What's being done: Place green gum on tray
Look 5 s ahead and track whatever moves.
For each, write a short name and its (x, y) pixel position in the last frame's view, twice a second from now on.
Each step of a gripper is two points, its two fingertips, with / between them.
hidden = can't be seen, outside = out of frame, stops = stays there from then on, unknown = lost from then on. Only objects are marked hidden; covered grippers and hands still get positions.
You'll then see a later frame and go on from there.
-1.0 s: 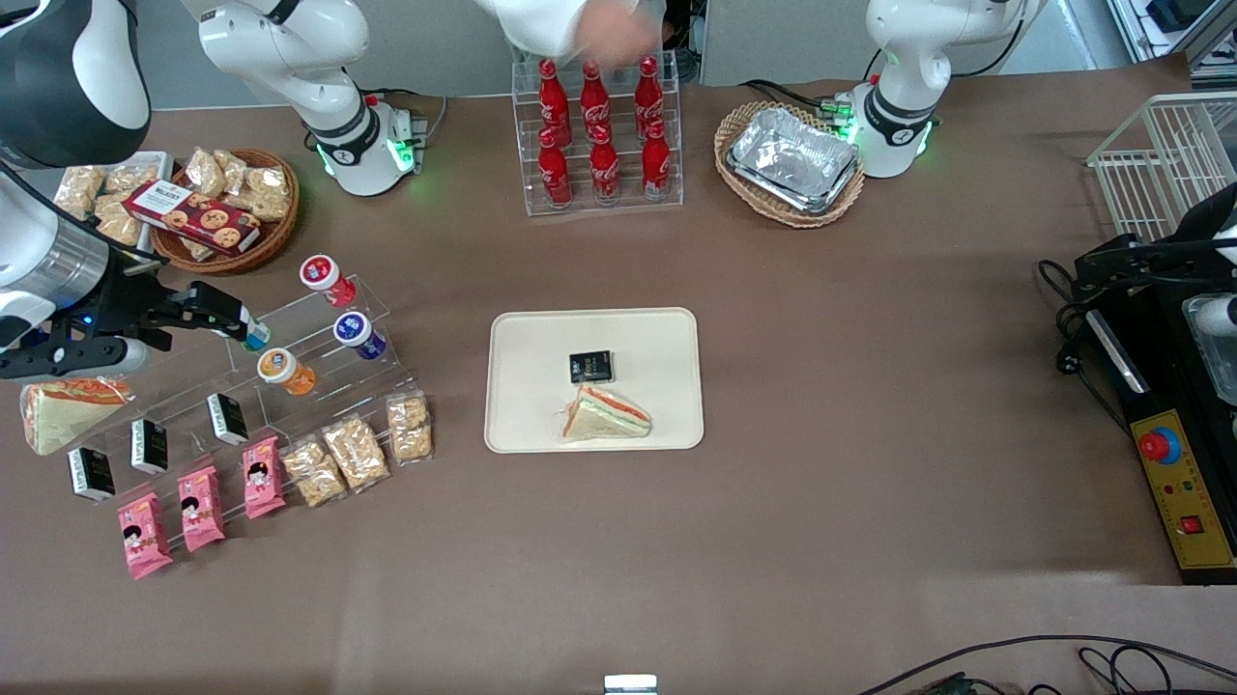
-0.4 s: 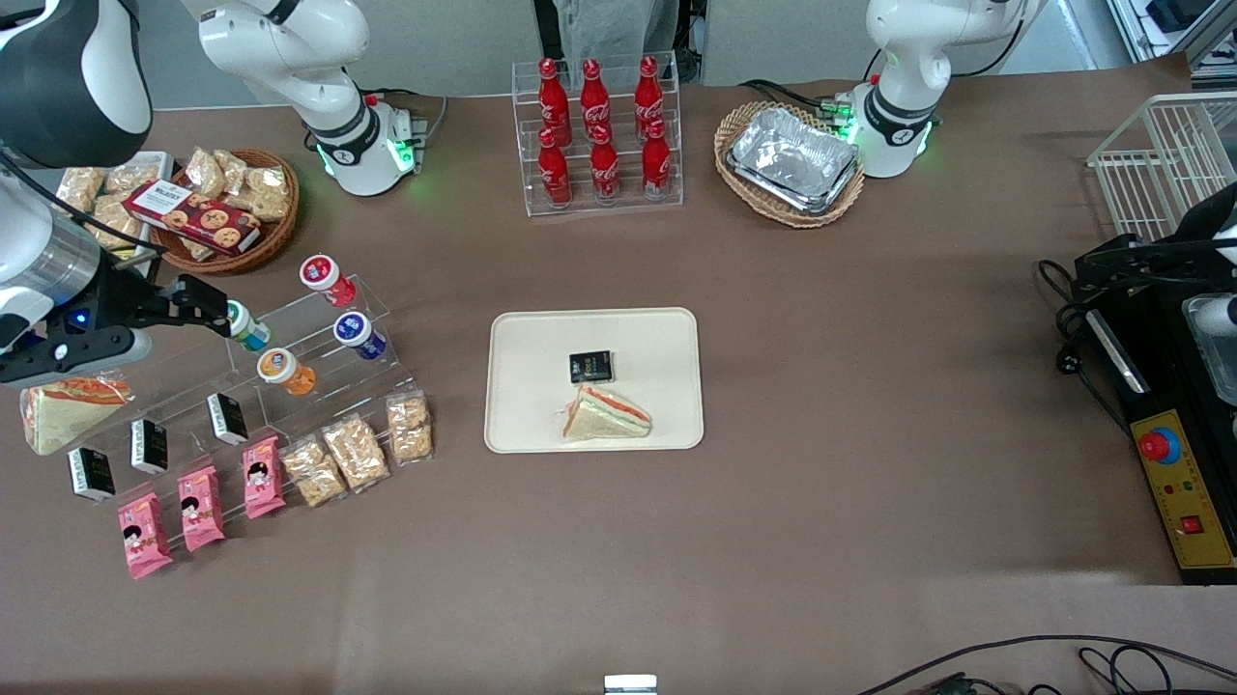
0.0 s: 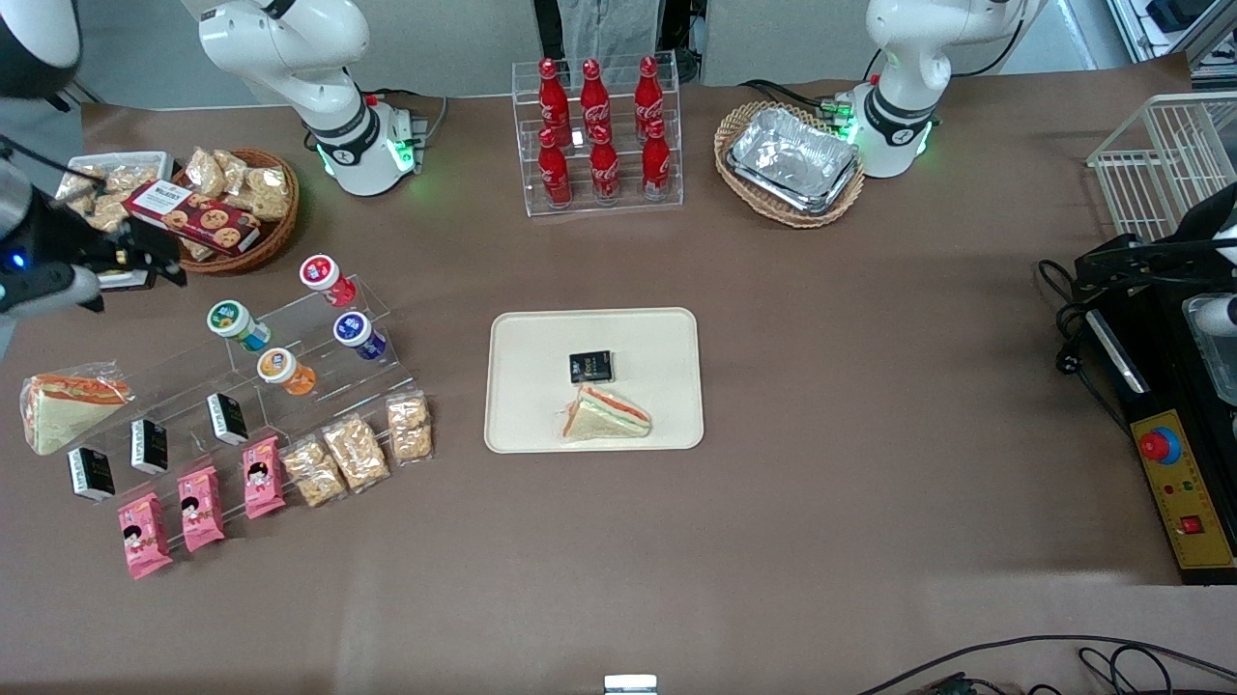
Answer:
green gum bottle: (238, 324) (238, 324) (238, 324) (238, 324) (238, 324) (237, 325) (232, 321) (217, 304) (203, 287) (218, 268) (326, 267)
gripper: (108, 303)/(182, 279) (89, 258)/(160, 234) (154, 276)/(214, 253) (188, 299)/(244, 279) (197, 317)/(252, 299) (202, 329)/(254, 312) (218, 330)/(250, 319) (202, 336)/(236, 325) (165, 307)/(202, 293) (193, 262)/(234, 251) (325, 241)/(365, 236)

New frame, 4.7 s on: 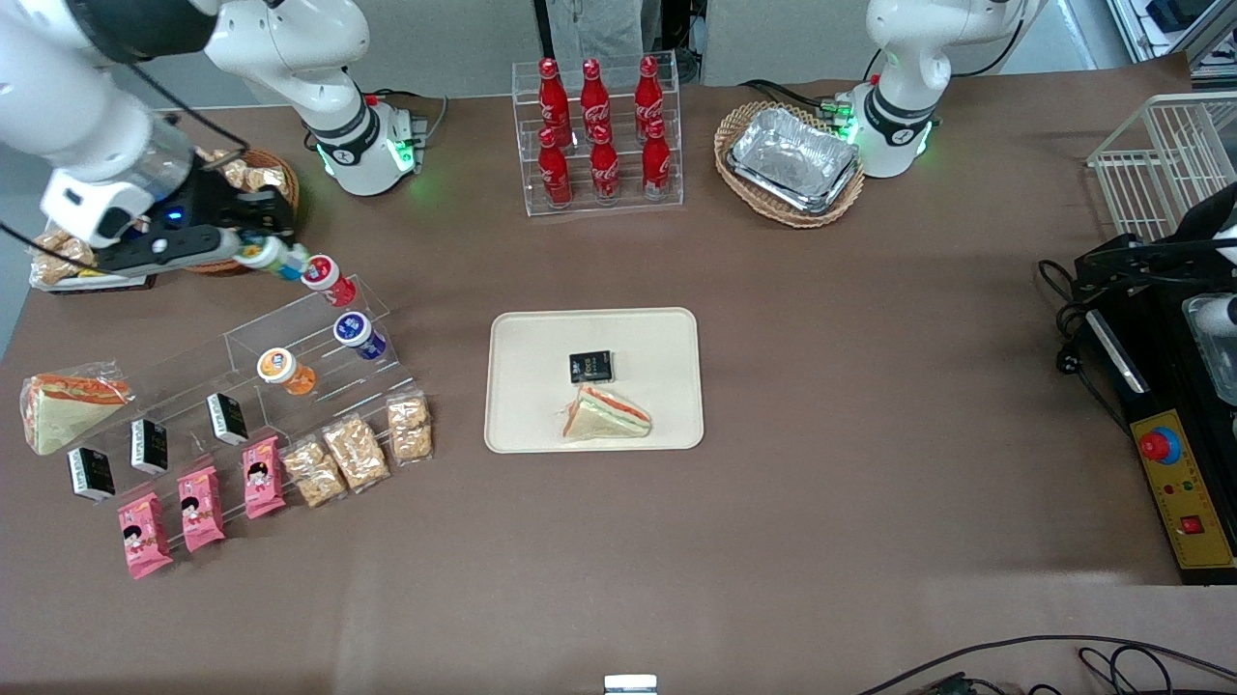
green gum bottle: (273, 257) (374, 275) (475, 294) (520, 320) (523, 340) (520, 349) stops
gripper: (251, 249)/(291, 241) (405, 243)/(444, 242) (488, 278)/(521, 282) (508, 311)/(539, 317) (510, 337)/(539, 344) (510, 343)/(542, 352) (502, 341)/(548, 353) (496, 347)/(543, 360) (494, 311)/(549, 324) (460, 290)/(527, 291) (306, 344)/(377, 330)

